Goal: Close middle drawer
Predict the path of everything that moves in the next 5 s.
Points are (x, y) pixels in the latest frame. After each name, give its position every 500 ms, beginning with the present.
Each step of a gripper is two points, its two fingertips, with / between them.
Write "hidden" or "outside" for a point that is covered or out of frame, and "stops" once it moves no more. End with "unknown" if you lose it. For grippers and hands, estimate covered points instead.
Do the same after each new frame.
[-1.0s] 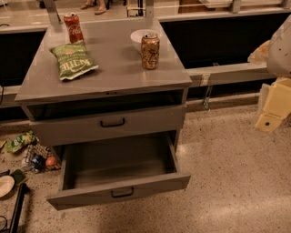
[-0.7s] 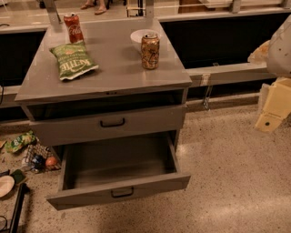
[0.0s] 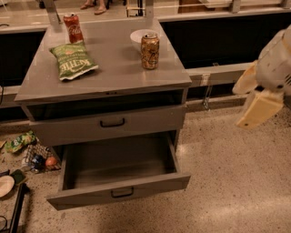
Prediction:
robot gripper: (233, 91)/(237, 125) (202, 127)/(203, 141) (186, 134)/(187, 141) (181, 145)/(182, 151) (166, 177)/(167, 182) (155, 192)/(156, 196) (156, 197)/(157, 201) (157, 199)/(159, 203) (159, 198)/(161, 202) (161, 191)/(162, 196) (160, 187)/(161, 191)

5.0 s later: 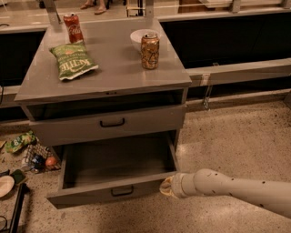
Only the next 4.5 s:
gray drawer with black handle: (119, 169) (119, 164) (118, 159) (118, 155) (117, 151) (117, 148) (116, 144) (116, 143) stops
robot gripper: (160, 187)/(161, 191) (158, 182)/(158, 186) (156, 177)/(156, 180) (156, 171)/(157, 175) (156, 167)/(157, 170) (156, 162)/(157, 165) (156, 157)/(157, 161) (155, 155)/(157, 158) (154, 153)/(155, 157) (150, 156)/(151, 160)

